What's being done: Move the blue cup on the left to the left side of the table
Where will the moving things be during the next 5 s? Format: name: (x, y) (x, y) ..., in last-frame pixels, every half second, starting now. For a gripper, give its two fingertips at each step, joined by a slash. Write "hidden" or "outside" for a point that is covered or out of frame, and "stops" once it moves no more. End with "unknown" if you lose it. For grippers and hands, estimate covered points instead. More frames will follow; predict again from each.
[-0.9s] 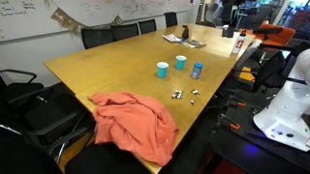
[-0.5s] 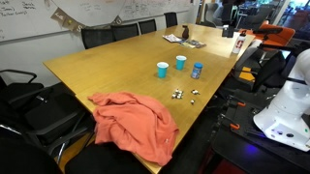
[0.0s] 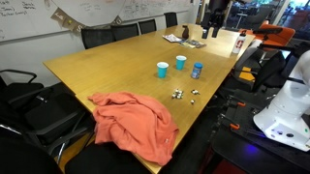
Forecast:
blue plastic cup: (162, 70) (162, 70) (162, 70) (162, 70) (162, 70) (162, 70) (162, 70) (162, 70) (162, 70) (160, 68) (153, 66)
gripper: (213, 37)/(205, 38) (197, 44)/(186, 47) (192, 49)/(180, 52) (187, 50)/(176, 51) (179, 65)/(168, 62) (170, 67)/(161, 62) (170, 67)/(161, 62) (171, 69)/(162, 65) (168, 71)/(162, 68) (164, 69)/(163, 69) (157, 64)/(157, 64)

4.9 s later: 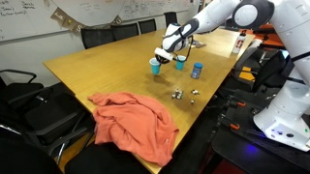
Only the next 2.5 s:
blue plastic cup: (155, 66) (147, 67) (148, 76) (150, 83) (150, 84) (151, 86)
gripper: (160, 66)/(160, 66) (152, 66)/(152, 66) (154, 76)/(154, 76) (155, 81)/(155, 81) (157, 83)/(155, 83) (162, 72)/(153, 70)

